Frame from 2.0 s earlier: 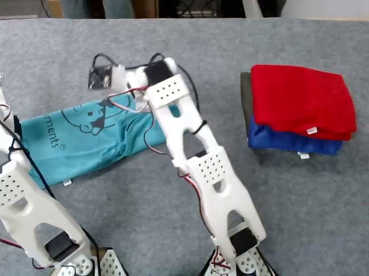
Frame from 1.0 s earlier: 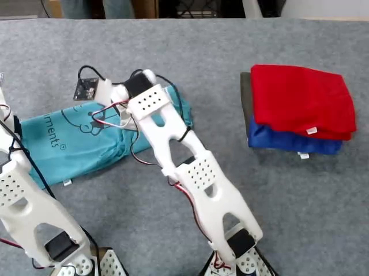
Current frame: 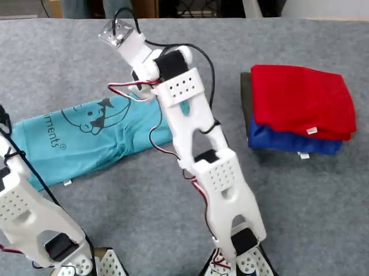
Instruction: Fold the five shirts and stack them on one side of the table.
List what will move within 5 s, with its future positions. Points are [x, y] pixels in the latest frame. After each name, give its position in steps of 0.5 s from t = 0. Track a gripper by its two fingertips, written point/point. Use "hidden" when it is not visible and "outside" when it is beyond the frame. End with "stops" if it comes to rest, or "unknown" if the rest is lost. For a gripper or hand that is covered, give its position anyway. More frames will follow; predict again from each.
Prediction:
turquoise printed shirt: [100, 136] [100, 136] [91, 138] [81, 140] [72, 143] [87, 137] [107, 131] [118, 127] [123, 126] [123, 122] [123, 123]
left gripper: [11, 137]/[7, 141] [37, 160]/[24, 168] [27, 162]/[18, 168] [18, 163]/[11, 168] [8, 165]/[5, 168] [36, 136]/[32, 138] [90, 114]/[86, 115] [128, 105]/[123, 105] [147, 100]/[142, 100] [106, 89]/[88, 92] [2, 126]/[0, 130]
right gripper: [150, 100]/[155, 97] [153, 108]/[157, 104] [157, 104]/[161, 100] [160, 100]/[164, 97] [163, 97]/[168, 93] [195, 85]/[200, 82] [214, 78]/[219, 76] [218, 77]/[223, 75] [219, 78]/[224, 75] [203, 80]/[208, 78] [137, 96]/[142, 93]

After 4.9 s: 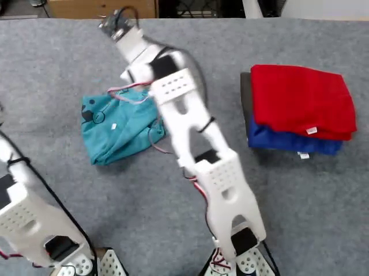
left gripper: [2, 126]/[0, 130] outside outside outside [35, 135]/[30, 137] [59, 125]/[53, 126] [77, 115]/[71, 115] [77, 111]/[71, 110] [77, 107]/[70, 106] [84, 115]/[78, 114] [81, 118]/[76, 116]
right gripper: [139, 91]/[144, 87] [127, 117]/[132, 114] [145, 116]/[150, 112] [160, 118]/[164, 115] [166, 127]/[172, 124] [168, 138]/[176, 133] [170, 145]/[178, 139] [167, 135]/[174, 130] [165, 125]/[170, 122] [180, 121]/[185, 118] [154, 121]/[164, 116]

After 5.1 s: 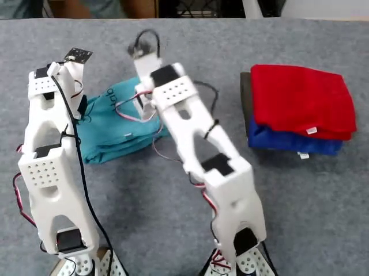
turquoise printed shirt: [119, 121] [118, 122] [118, 123] [117, 124] [119, 122] [123, 113] [166, 102] [235, 89] [287, 82] [299, 88] [296, 90]
left gripper: [81, 118]/[76, 117] [57, 121]/[52, 121] [34, 124]/[28, 125] [14, 131]/[8, 131] [12, 144]/[6, 146] outside outside outside outside outside [2, 138]/[0, 140]
right gripper: [146, 121]/[158, 116] [143, 124]/[158, 119] [140, 126]/[158, 122] [138, 129]/[156, 125] [141, 129]/[152, 126] [150, 112]/[157, 110] [196, 101]/[201, 100] [265, 95]/[271, 95] [318, 94]/[323, 95] [331, 99]/[336, 101] [336, 98]/[345, 100]

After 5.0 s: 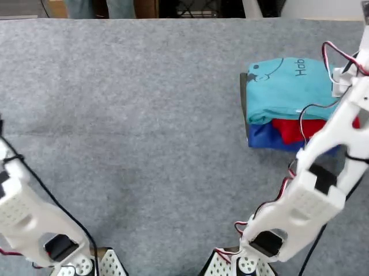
left gripper: [2, 138]/[0, 140] [61, 137]/[55, 137] [97, 174]/[90, 173] [104, 202]/[98, 201] [102, 207]/[97, 207] [101, 213]/[96, 213] stops
right gripper: [336, 98]/[345, 100] [308, 151]/[316, 153] [262, 188]/[268, 188] [235, 203]/[241, 201] [230, 209]/[236, 207] [226, 215]/[232, 213] [224, 218]/[230, 216] stops

